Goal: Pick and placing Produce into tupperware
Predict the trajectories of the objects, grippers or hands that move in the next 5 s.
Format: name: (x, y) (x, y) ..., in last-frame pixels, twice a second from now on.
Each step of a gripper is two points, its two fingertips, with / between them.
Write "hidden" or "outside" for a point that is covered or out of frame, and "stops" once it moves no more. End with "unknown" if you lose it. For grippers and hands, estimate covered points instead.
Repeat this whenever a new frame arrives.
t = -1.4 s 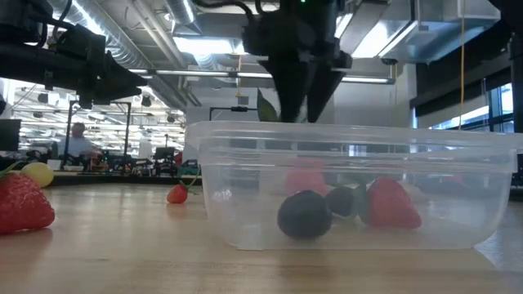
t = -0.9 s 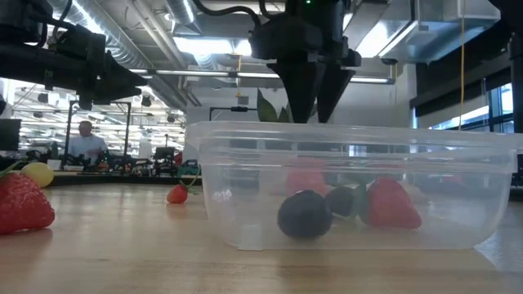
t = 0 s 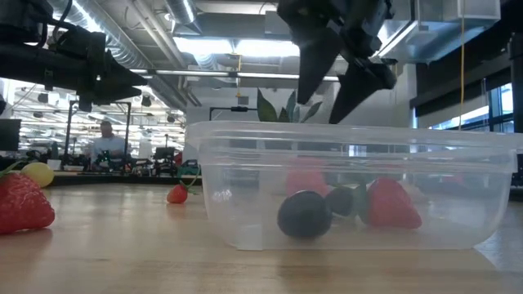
large red apple: (306, 179) (306, 179) (306, 179) (306, 179) (306, 179) (306, 110) (323, 42) (386, 119) (383, 125) (381, 138) (364, 170)
robot's right gripper: (302, 103)/(333, 123) (291, 128)/(324, 145) (288, 168)/(322, 179) (284, 194)/(319, 200) (290, 195)/(314, 199) (265, 105)/(287, 124) (332, 16)/(334, 60) (395, 130)/(388, 147) (387, 122)/(381, 142) (387, 121)/(381, 142) (387, 104)/(379, 140)

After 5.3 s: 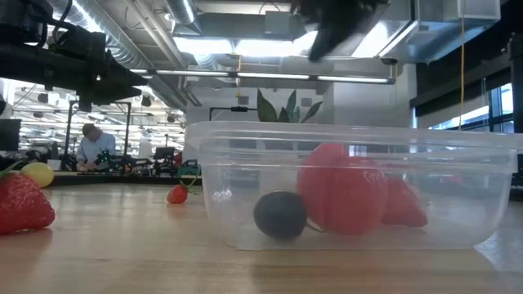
robot's left gripper: (142, 92)/(146, 83) (142, 92)/(146, 83) (142, 92)/(146, 83) (142, 92)/(146, 83) (141, 91)/(146, 84) (145, 86)/(148, 70) (148, 76)/(146, 49) (165, 60)/(168, 40) (173, 92)/(186, 82) (200, 111)/(217, 104) (197, 156)/(217, 154)
robot's right gripper: (305, 7)/(312, 55) (289, 30)/(296, 50) (256, 63)/(268, 76) (304, 55)/(314, 72) (362, 48)/(364, 70) (368, 53)/(369, 74) (368, 53)/(369, 74) (368, 54)/(368, 73) (368, 53)/(369, 74) (368, 55)/(369, 77) (369, 56)/(370, 78)

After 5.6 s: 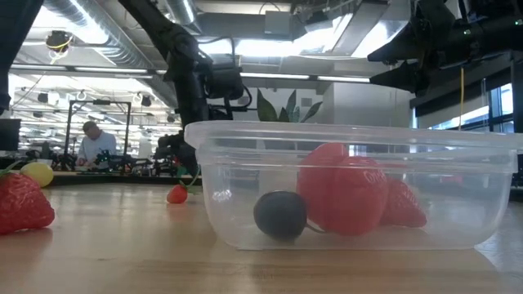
robot's left gripper: (199, 177)/(220, 175) (197, 178)/(219, 175) (199, 179)/(220, 176) (199, 188)/(216, 187) (201, 188)/(214, 187) (202, 188)/(211, 188) (205, 189)/(210, 188) (225, 156)/(229, 155) (276, 43)/(277, 37) (311, 3)/outside (298, 153)/(301, 145)
robot's right gripper: (369, 56)/(370, 78) (368, 56)/(370, 78) (369, 57)/(370, 78) (369, 57)/(370, 78) (369, 59)/(370, 80) (369, 59)/(370, 80) (369, 59)/(370, 80) (369, 59)/(370, 79) (369, 60)/(370, 79) (374, 80)/(374, 94) (374, 84)/(376, 100)

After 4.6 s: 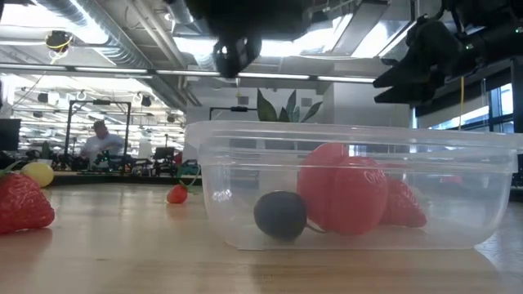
robot's left gripper: (308, 26)/(308, 12) (300, 159)/(305, 149) (303, 159)/(315, 122) (293, 57)/outside outside (187, 73)/(184, 45) (188, 114)/(185, 107) (187, 159)/(184, 162) (188, 179)/(184, 184) (176, 202)/(171, 208) (173, 206)/(169, 211)
robot's right gripper: (374, 83)/(375, 98) (376, 88)/(377, 104) (378, 94)/(380, 109) (378, 93)/(380, 109) (378, 94)/(380, 109) (379, 95)/(380, 110) (380, 97)/(381, 111) (387, 110)/(388, 122) stops

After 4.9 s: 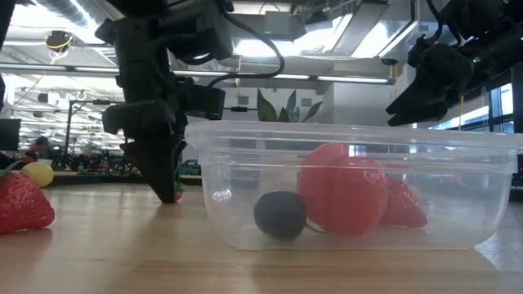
small red cherry with green stem: (173, 193) (173, 192) (172, 191) (293, 4) (302, 98) hidden hidden hidden hidden hidden hidden
robot's left gripper: (174, 206)/(169, 211) (171, 208)/(168, 211) (176, 198)/(175, 200) (303, 10)/outside (310, 109)/(313, 101) (296, 162)/(300, 154) (298, 162)/(302, 156) (317, 139)/(323, 130) (323, 76)/(330, 38) (152, 72)/(123, 22) (90, 119)/(66, 101)

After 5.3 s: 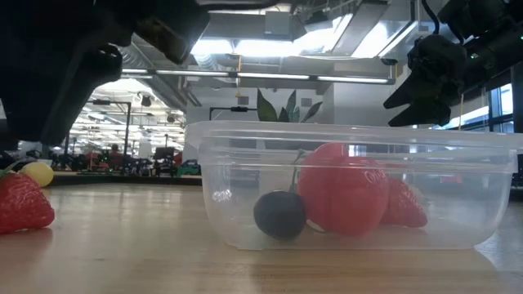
red strawberry: (395, 203) (395, 203) (395, 203) (395, 203) (395, 203) (395, 203) (395, 203) (395, 203) (404, 204) (410, 204) (411, 204)
red strawberry: (18, 203) (18, 203) (18, 203) (15, 204) (63, 178) (187, 112) (310, 46) (330, 88) hidden hidden hidden
robot's left gripper: (53, 150)/(28, 145) (49, 161)/(35, 157) (31, 190)/(13, 197) (8, 211)/outside (13, 213)/(1, 220) (116, 96)/(119, 80) (332, 25)/outside (326, 119)/(340, 97) (323, 124)/(345, 90) (280, 92)/(292, 50) (167, 49)/outside

